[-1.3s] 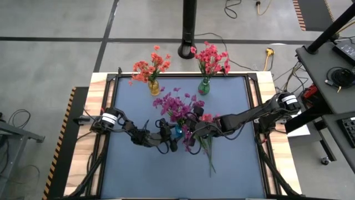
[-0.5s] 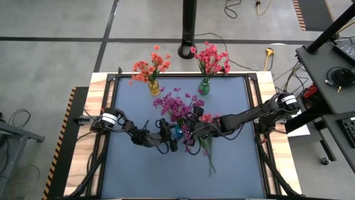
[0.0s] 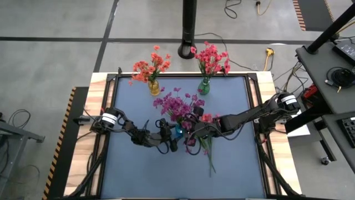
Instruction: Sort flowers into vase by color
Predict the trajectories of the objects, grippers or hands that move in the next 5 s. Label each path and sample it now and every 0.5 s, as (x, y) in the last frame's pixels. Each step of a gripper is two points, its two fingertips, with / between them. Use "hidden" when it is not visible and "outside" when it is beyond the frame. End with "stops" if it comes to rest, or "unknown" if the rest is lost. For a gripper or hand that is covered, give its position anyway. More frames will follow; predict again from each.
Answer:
purple flower bunch: (198, 137) (198, 136) (198, 136) (199, 135) (200, 135) (201, 135) (202, 134) (202, 134) (203, 132) stops
robot's right gripper: (180, 124)/(181, 121) (180, 124)/(181, 122) (180, 124)/(181, 121) (180, 128)/(182, 120) (181, 128)/(184, 119) (181, 130)/(184, 119) (183, 130)/(186, 119) (183, 132)/(186, 120) (183, 131)/(188, 119) (182, 138)/(184, 125) (185, 136)/(187, 124)

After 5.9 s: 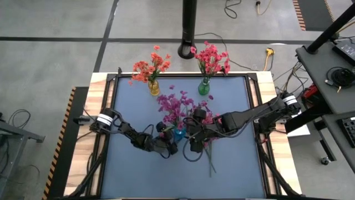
purple flower bunch: (172, 108) (175, 106) (175, 106) (174, 106) (174, 106) (178, 105) (179, 105) (178, 105) (178, 105) (177, 105) (176, 108)
robot's left gripper: (176, 127)/(182, 137) (174, 130)/(180, 141) (172, 135)/(177, 146) (180, 132)/(185, 144) (182, 124)/(187, 133) (182, 120)/(188, 127) (183, 122)/(187, 127) (183, 123)/(185, 125) stops

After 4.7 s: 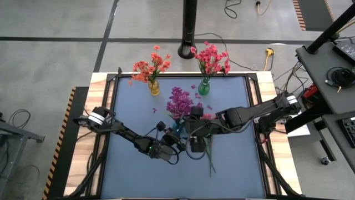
purple flower bunch: (177, 106) (175, 110) (173, 111) stops
purple flower bunch: (200, 133) (197, 134) (197, 134) (201, 134) (207, 136) (205, 140) (203, 144) (201, 148) (201, 146) (196, 145) (188, 143)
robot's left gripper: (182, 124)/(183, 125) (181, 125)/(182, 126) (178, 125)/(181, 128) (177, 132)/(180, 136) (172, 133)/(176, 137) (179, 135)/(183, 140) (185, 145)/(187, 152) (192, 147)/(194, 158) (201, 144)/(201, 155) (202, 149)/(202, 150) (200, 151)/(200, 151)
robot's right gripper: (183, 137)/(183, 124) (182, 134)/(183, 120) (183, 134)/(183, 120) (186, 131)/(186, 117) (194, 127)/(194, 113) (186, 132)/(186, 118) (185, 129)/(184, 114) (184, 129)/(183, 113) (182, 128)/(181, 111) (184, 128)/(183, 112) (189, 125)/(188, 108)

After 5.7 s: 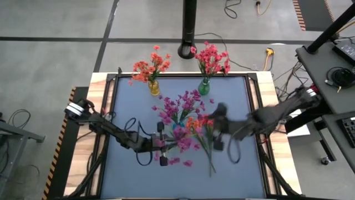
purple flower bunch: (176, 142) (182, 142) (187, 142) (195, 141) (206, 132) (203, 122) (202, 124) (202, 124) (201, 122) stops
robot's left gripper: (182, 142)/(182, 142) (188, 142)/(188, 142) (188, 141)/(188, 141) (183, 142)/(184, 151) (169, 133)/(173, 144) (166, 123)/(169, 134) (166, 118)/(170, 128) (165, 116)/(171, 128) (171, 121)/(174, 133) (175, 124)/(178, 136) (179, 122)/(181, 134)
robot's right gripper: (200, 132)/(202, 119) (182, 147)/(183, 133) (180, 143)/(180, 140) (186, 138)/(186, 137) (194, 128)/(194, 127) (192, 120)/(192, 120) stops

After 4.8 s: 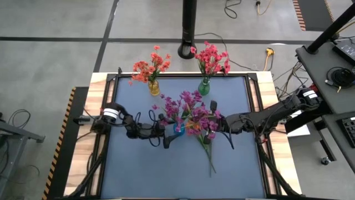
purple flower bunch: (199, 120) (199, 120) (200, 120) (198, 120) (196, 117) (193, 117) (189, 122) (186, 124) (184, 127) (181, 128) (180, 129)
robot's right gripper: (191, 119)/(191, 119) (191, 119)/(192, 119) (191, 121)/(191, 121) (189, 120)/(189, 120) (184, 116)/(184, 116) (182, 118)/(182, 118) (179, 122)/(179, 121) (176, 124)/(176, 123) (176, 125)/(177, 122) (176, 127)/(178, 120) (177, 128)/(179, 119)

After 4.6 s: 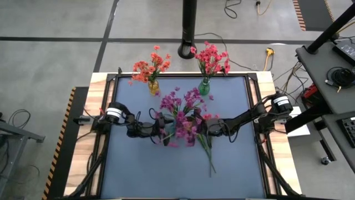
orange flower bunch: (200, 139) (200, 139) (200, 139) (200, 139) (200, 139) (202, 140) (206, 141) (210, 141) (214, 142) (214, 149) (214, 160)
pink flower bunch: (209, 137) (209, 137) (209, 137) (209, 137) (210, 137) (212, 136) (216, 133) (219, 131) stops
robot's left gripper: (176, 121)/(179, 131) (176, 122)/(179, 132) (173, 122)/(177, 131) (167, 125)/(170, 134) (165, 131)/(166, 140) (165, 139)/(166, 148) (166, 140)/(166, 150) (166, 139)/(166, 149) (166, 140)/(166, 150) (164, 146)/(163, 160) (168, 148)/(170, 164)
robot's right gripper: (176, 127)/(178, 120) (178, 128)/(180, 119) (183, 128)/(184, 119) (191, 137)/(194, 129) (199, 147)/(203, 139) (202, 146)/(205, 141) (209, 142)/(209, 142) (214, 145)/(214, 144) (217, 148)/(217, 147) (214, 151)/(214, 150) (208, 161)/(208, 160)

